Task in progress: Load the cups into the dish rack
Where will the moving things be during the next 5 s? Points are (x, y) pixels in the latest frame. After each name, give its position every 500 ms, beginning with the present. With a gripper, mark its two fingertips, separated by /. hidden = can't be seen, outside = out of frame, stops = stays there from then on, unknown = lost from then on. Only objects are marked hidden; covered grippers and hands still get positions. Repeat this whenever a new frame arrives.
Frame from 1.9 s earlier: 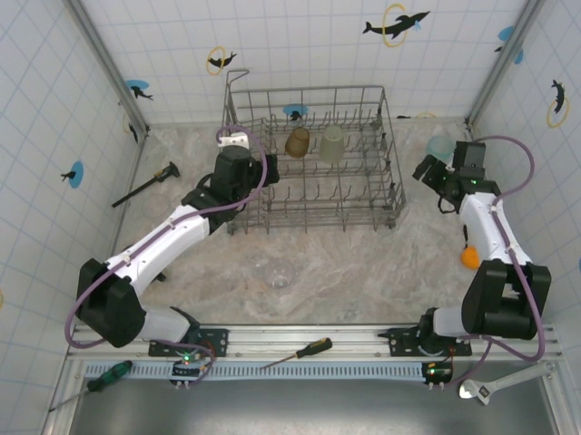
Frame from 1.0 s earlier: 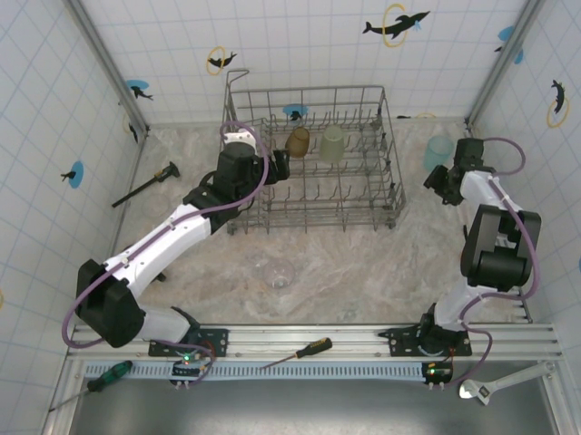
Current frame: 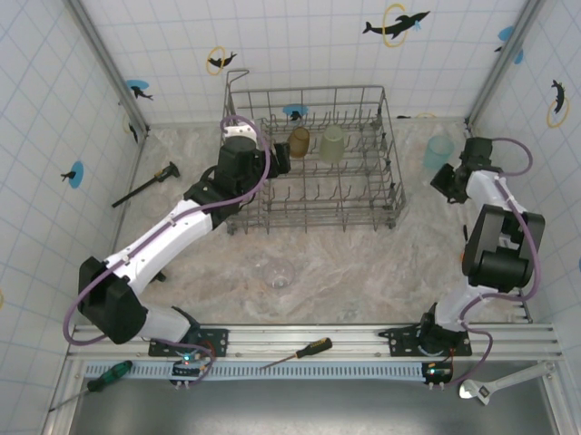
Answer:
clear plastic cup: (443, 192) (425, 164) (407, 135) (382, 120) (366, 120) (358, 117) (358, 118) (357, 119) (358, 117) (362, 113) (363, 109)
robot's left gripper: (256, 151)/(288, 146) (260, 146)/(292, 141) (273, 135)/(304, 130) (295, 126)/(323, 118) (313, 124)/(335, 109) (327, 123)/(343, 103) (335, 124)/(347, 101) (340, 123)/(348, 102) (345, 121)/(350, 104) (347, 117)/(351, 103) (350, 102)/(357, 91)
robot's right gripper: (438, 185)/(439, 186) (444, 174)/(445, 175) (430, 143)/(431, 143) (394, 126)/(394, 127) (377, 124)/(377, 125) (370, 123)/(370, 124) (368, 124)/(368, 125) (367, 125)/(367, 125) (366, 123)/(366, 124) (367, 121)/(367, 123) (392, 113)/(394, 127)

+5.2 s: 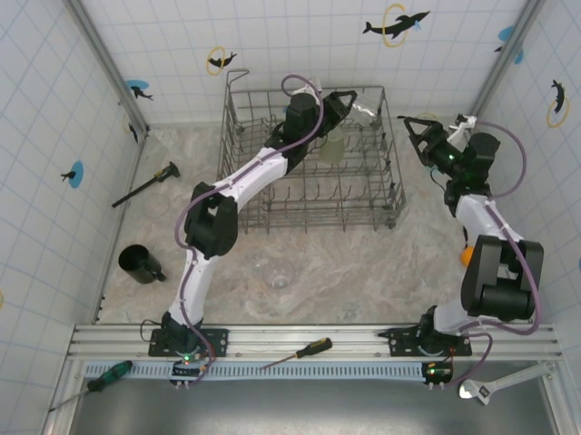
clear plastic cup: (361, 108) (360, 115) (366, 127) (366, 137) (368, 143) stops
robot's left gripper: (346, 105)/(355, 95) (343, 109)/(356, 102) (356, 113)/(372, 112) (351, 121)/(367, 121) (355, 127)/(371, 128) (358, 126)/(380, 129) (354, 128)/(382, 132) (354, 114)/(383, 115) (322, 122)/(353, 124) (286, 142)/(320, 143) (254, 158)/(286, 157)
robot's right gripper: (406, 119)/(409, 133) (418, 131)/(431, 145) (415, 147)/(430, 161) (409, 154)/(424, 169) (408, 156)/(424, 169) (408, 157)/(423, 170) (408, 157)/(424, 170) (409, 161)/(425, 176) (411, 161)/(429, 178) (409, 138)/(432, 155) (407, 124)/(435, 138)

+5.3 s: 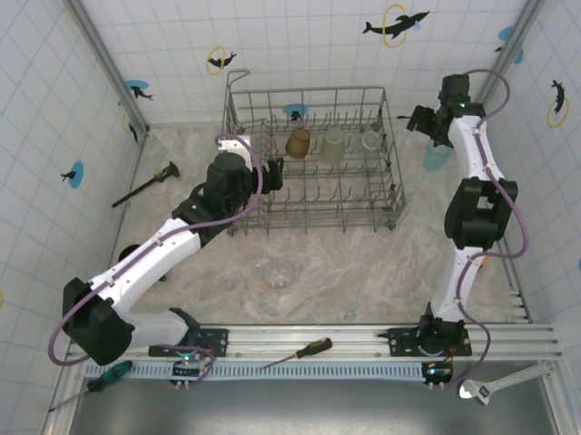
teal plastic cup: (438, 153) (438, 153) (438, 153) (437, 149) (431, 138) (407, 108) (368, 123) (348, 129) (341, 123) (324, 132) (318, 134)
robot's left gripper: (248, 161)/(281, 160) (243, 164)/(276, 161) (246, 165)/(279, 163) (246, 167)/(278, 164) (247, 167)/(280, 163) (251, 165)/(283, 161) (262, 159)/(293, 155) (272, 150)/(297, 143) (278, 145)/(302, 137) (286, 143)/(306, 132) (292, 139)/(309, 124)
robot's right gripper: (412, 124)/(440, 136) (417, 139)/(442, 149) (421, 141)/(436, 146) (426, 144)/(427, 145) (428, 129)/(429, 129) (407, 93)/(408, 93) (357, 118)/(358, 118) (346, 132)/(346, 132) (346, 122)/(346, 122) (332, 131)/(332, 131) (326, 133)/(326, 134)

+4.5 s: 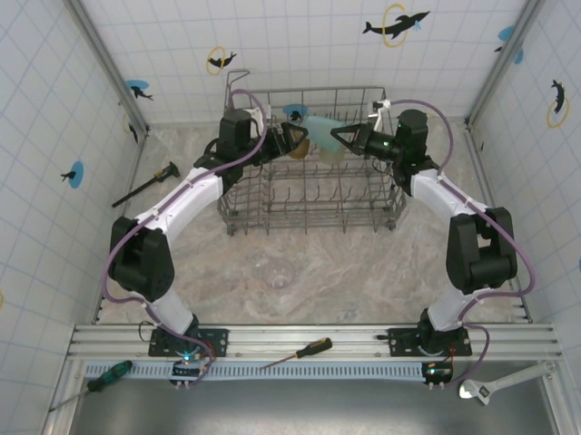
teal plastic cup: (324, 132) (318, 134) (314, 135) (311, 135) (313, 134) (310, 136) (307, 138) (302, 138) (287, 140) (281, 147) (282, 154)
robot's left gripper: (286, 143)/(306, 132) (292, 139)/(309, 124) (298, 132)/(310, 116) (298, 128)/(306, 116) (298, 135)/(308, 119) (297, 134)/(305, 121) (295, 133)/(303, 121) (289, 134)/(299, 124) (270, 131)/(287, 125) (267, 137)/(285, 134) (268, 144)/(288, 145)
robot's right gripper: (332, 131)/(332, 131) (326, 133)/(327, 133) (323, 134)/(323, 134) (322, 136)/(322, 136) (323, 132)/(323, 132) (320, 133)/(320, 133) (317, 135)/(317, 136) (325, 139)/(326, 143) (332, 149)/(342, 156) (333, 153)/(349, 161) (334, 154)/(351, 162)

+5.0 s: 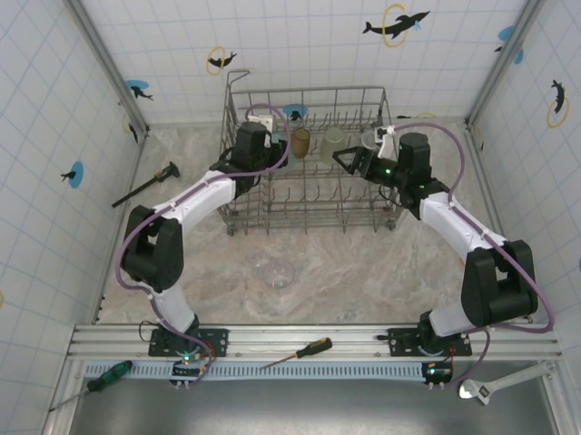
teal plastic cup: (282, 154) (281, 164) (281, 171) stops
robot's left gripper: (268, 144)/(288, 145) (266, 150)/(286, 151) (270, 156)/(289, 157) (269, 154)/(293, 155) (266, 149)/(295, 147) (252, 127)/(283, 121) (214, 151)/(245, 134) (187, 179)/(218, 160) (165, 197)/(195, 176) (143, 234)/(170, 211) (136, 254)/(158, 231)
robot's right gripper: (334, 154)/(351, 162) (335, 157)/(353, 165) (337, 156)/(354, 165) (338, 158)/(355, 167) (338, 158)/(355, 167) (339, 159)/(356, 168) (341, 164)/(359, 173) (348, 166)/(366, 174) (347, 169)/(365, 177) (343, 172)/(362, 181) (339, 175)/(357, 183)

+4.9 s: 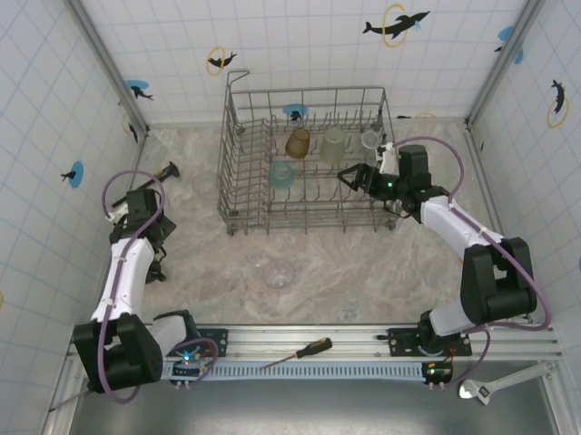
black mug: (140, 264) (141, 264) (144, 261) (147, 252) (149, 244) (155, 232) (165, 218) (166, 200) (167, 179) (181, 160) (202, 142)
robot's left gripper: (135, 251)/(158, 227) (139, 251)/(154, 236) (145, 247)/(146, 246) (145, 244)/(146, 243) (153, 236)/(154, 235) (160, 225)/(160, 224) (168, 208)/(169, 207) (165, 191)/(166, 191) (167, 174)/(167, 173) (165, 147)/(165, 146) (181, 126)/(181, 125)

